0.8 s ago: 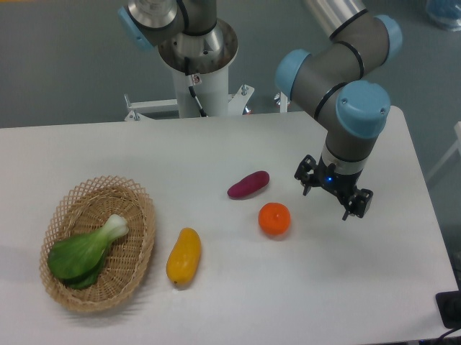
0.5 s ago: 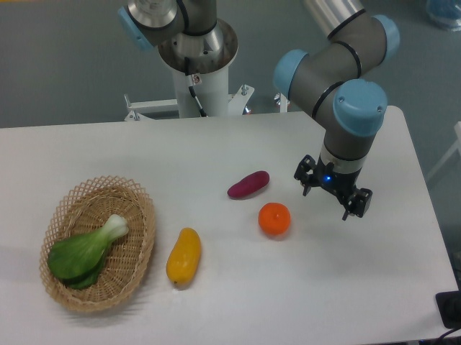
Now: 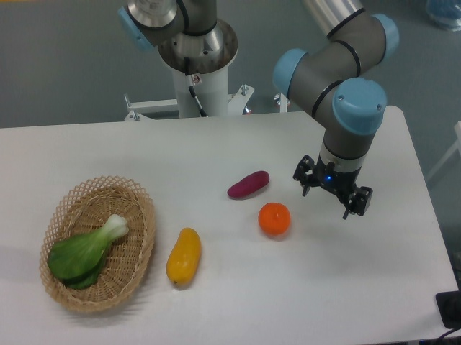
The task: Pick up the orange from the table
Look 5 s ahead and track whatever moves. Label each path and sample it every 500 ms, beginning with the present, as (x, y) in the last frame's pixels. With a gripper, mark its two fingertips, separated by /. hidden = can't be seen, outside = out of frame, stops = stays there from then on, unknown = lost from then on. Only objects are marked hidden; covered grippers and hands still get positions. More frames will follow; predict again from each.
orange: (274, 218) (274, 218) (274, 218) (274, 218) (274, 218) (275, 220) (277, 224) (286, 234) (302, 237) (315, 231) (319, 231)
gripper: (344, 215)/(307, 194) (329, 211)/(290, 193) (298, 212)/(264, 193) (293, 217)/(258, 201) (291, 222)/(256, 208) (293, 224)/(259, 212) (290, 225)/(267, 217) (293, 238)/(268, 231) (318, 240)/(290, 234) (331, 236)/(303, 227) (335, 233)/(308, 222)

